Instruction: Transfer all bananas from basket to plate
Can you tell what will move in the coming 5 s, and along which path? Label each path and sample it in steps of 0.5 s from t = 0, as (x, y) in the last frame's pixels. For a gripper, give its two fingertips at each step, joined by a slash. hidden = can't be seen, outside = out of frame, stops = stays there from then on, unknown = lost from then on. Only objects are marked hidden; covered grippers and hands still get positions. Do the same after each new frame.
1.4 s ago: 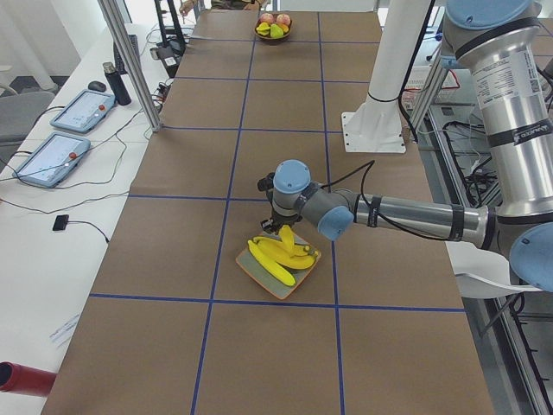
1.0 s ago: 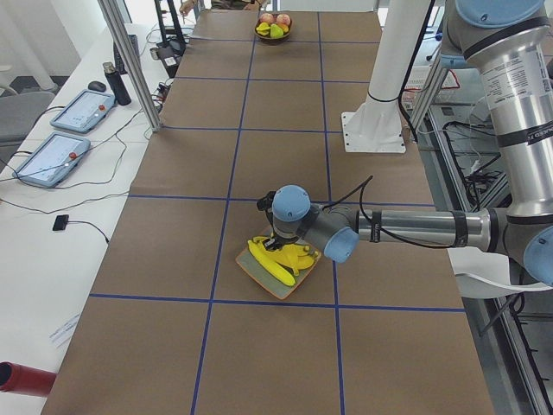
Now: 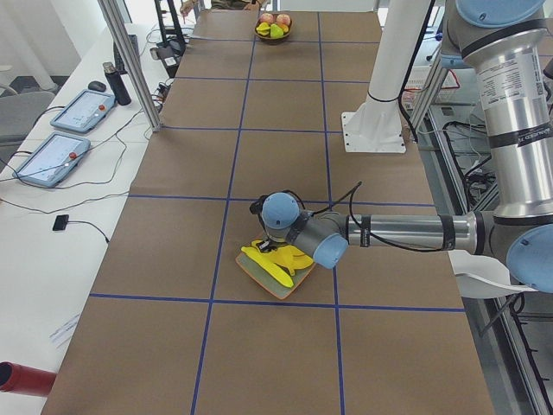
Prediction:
robot's left gripper: (275, 248)/(286, 242) (275, 248)/(286, 242) (269, 249)/(287, 239) (265, 248)/(288, 236) (256, 246)/(278, 229) (245, 278)/(260, 254) (255, 300)/(264, 271) (259, 298)/(267, 270) (261, 300)/(270, 271) (265, 303)/(273, 273) (269, 306)/(276, 276)
robot's right gripper: (254, 7)/outside (254, 7)/outside (254, 7)/outside (253, 7)/outside (255, 6)/outside (259, 5)/outside (262, 6)/outside (271, 9)/(269, 1) stops

